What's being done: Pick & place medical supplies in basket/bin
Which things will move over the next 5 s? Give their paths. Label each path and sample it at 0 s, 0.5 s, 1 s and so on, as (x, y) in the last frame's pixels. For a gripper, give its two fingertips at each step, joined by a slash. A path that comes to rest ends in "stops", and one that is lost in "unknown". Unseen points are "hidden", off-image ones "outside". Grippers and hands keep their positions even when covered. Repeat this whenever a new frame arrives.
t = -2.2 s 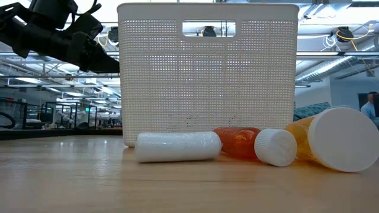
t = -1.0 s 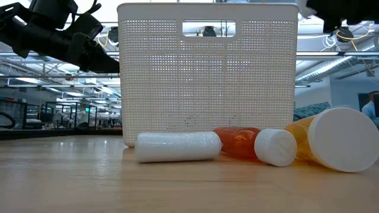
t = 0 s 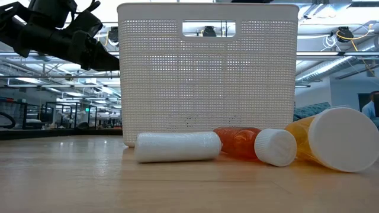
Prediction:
white perforated plastic basket: (208, 75) (208, 75) (205, 74) (202, 74) (200, 73) (200, 73) (196, 73) (192, 73) stops
robot's right gripper: (232, 12)/(232, 13) (211, 63)/(211, 63) (219, 103)/(219, 103) (212, 102)/(212, 102) (205, 100)/(205, 100) (203, 127)/(202, 127) (194, 120)/(193, 119) (189, 114)/(188, 113) (193, 124)/(192, 124) (189, 117)/(187, 116) (188, 89)/(186, 87)

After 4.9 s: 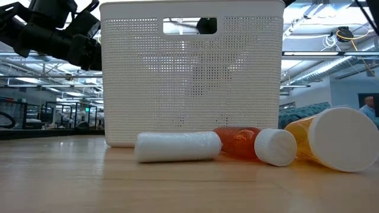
robot's left gripper: (130, 68)/(130, 68) (130, 68)/(130, 68) (130, 68)/(130, 67) (130, 68)/(130, 68) (128, 66)/(129, 66) (126, 13)/(126, 12) outside outside (89, 44)/(87, 43) (108, 45)/(106, 44) (89, 37)/(86, 35)
robot's right gripper: (188, 102)/(186, 100) (213, 10)/(213, 10) outside (286, 26)/(286, 26) (285, 41)/(285, 41) (285, 41)/(285, 41) (285, 41)/(285, 41) (285, 42)/(285, 42) stops

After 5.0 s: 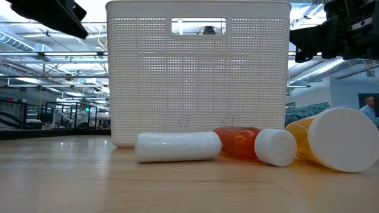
robot's left gripper: (89, 37)/(86, 35) outside outside outside (182, 56)/(188, 35) (167, 98)/(175, 93) (170, 122)/(180, 119) (160, 141)/(166, 145) (162, 154)/(163, 165) (169, 171)/(171, 186) (165, 134)/(163, 133)
robot's right gripper: (285, 44)/(285, 44) (285, 45)/(285, 45) (287, 37)/(287, 37) (289, 35)/(289, 35) (291, 29)/(291, 29) (291, 30)/(291, 30) (290, 34)/(290, 34) stops

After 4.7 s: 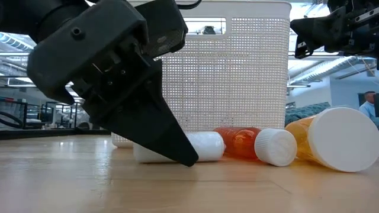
wrapped white gauze roll: (179, 147) hidden hidden hidden (80, 5) hidden hidden hidden hidden hidden hidden
robot's left gripper: (171, 170)/(172, 179) (161, 69)/(158, 65) outside outside (88, 12)/(90, 11) outside outside (224, 62)/(224, 62) (221, 81)/(221, 81) (204, 96)/(203, 96) (189, 114)/(187, 115)
robot's right gripper: (290, 34)/(290, 34) (290, 34)/(290, 34) (290, 35)/(290, 35) (292, 33)/(292, 33) (292, 31)/(292, 31) (296, 11)/(296, 11) (297, 7)/(297, 7) (297, 8)/(297, 8) (296, 9)/(296, 9) stops

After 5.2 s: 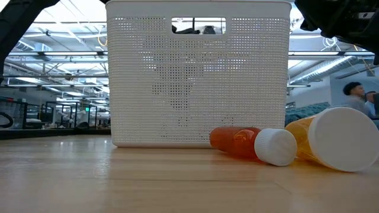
robot's left gripper: (187, 119)/(186, 120) (188, 121)/(186, 122) (192, 117)/(189, 122) (185, 48)/(181, 52) (142, 12)/(142, 12) (121, 30)/(121, 30) (117, 50)/(117, 50) (117, 54)/(117, 54) stops
robot's right gripper: (295, 11)/(295, 11) (295, 12)/(295, 12) (295, 12)/(295, 12) (296, 11)/(296, 11) (296, 12)/(296, 12) (295, 13)/(295, 13) (295, 13)/(295, 13) (295, 15)/(295, 15) (295, 17)/(295, 17) outside outside

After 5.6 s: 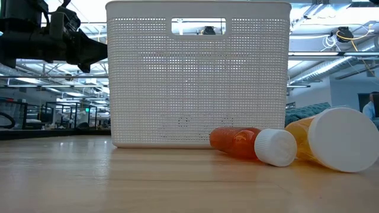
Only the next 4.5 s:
robot's right gripper: outside outside outside outside outside outside outside outside (309, 5)/(306, 6) (258, 0)/(257, 1)

